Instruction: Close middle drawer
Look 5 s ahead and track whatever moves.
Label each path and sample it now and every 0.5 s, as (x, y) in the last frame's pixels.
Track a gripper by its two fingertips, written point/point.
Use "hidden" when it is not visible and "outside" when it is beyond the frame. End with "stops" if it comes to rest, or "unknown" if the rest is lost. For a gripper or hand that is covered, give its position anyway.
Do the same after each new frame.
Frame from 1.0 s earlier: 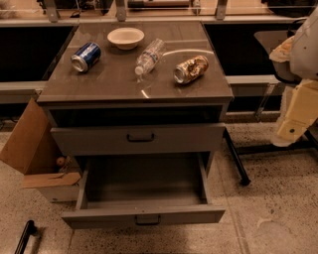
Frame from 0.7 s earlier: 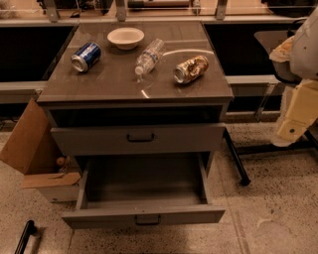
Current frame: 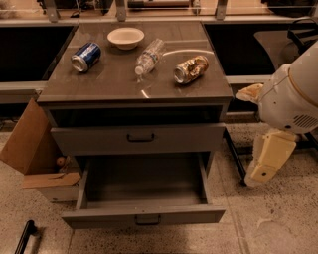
robot gripper with yellow fingers: (237, 95)/(250, 183) (231, 103)/(244, 189) (211, 126)/(226, 208) (198, 145)/(213, 223) (184, 164)/(200, 237) (175, 180)/(191, 248) (172, 192)/(189, 252) (177, 196)/(194, 252) (182, 201)/(199, 252) (183, 208)/(199, 252) (184, 214)/(200, 252)

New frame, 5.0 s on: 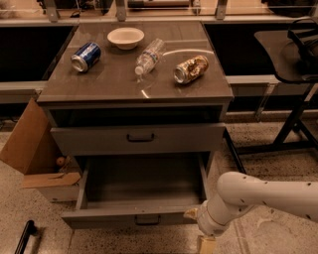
grey drawer with black handle: (144, 190) (144, 190) (144, 190) (144, 190) (144, 190) (144, 188) (144, 184) (144, 180) (144, 174) (144, 170) (144, 165)
robot gripper with yellow fingers: (184, 214)/(200, 252) (187, 229)/(192, 251) (189, 239)/(191, 244) (188, 236)/(190, 241) (190, 229)/(192, 234) (192, 221)/(194, 225) (193, 217)/(195, 221) (194, 213)/(196, 218) (194, 207)/(196, 212) (195, 196)/(197, 201) (197, 188)/(199, 192)

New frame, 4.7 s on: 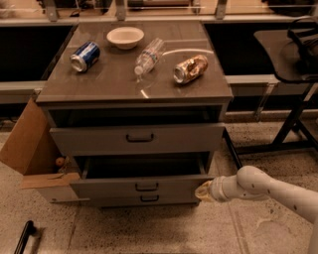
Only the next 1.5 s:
grey drawer with black handle: (144, 168) (144, 164) (145, 159) (145, 156)
robot gripper with yellow fingers: (196, 192)/(198, 197) (198, 185)/(200, 190) (198, 180)/(200, 184) (199, 176)/(201, 181)

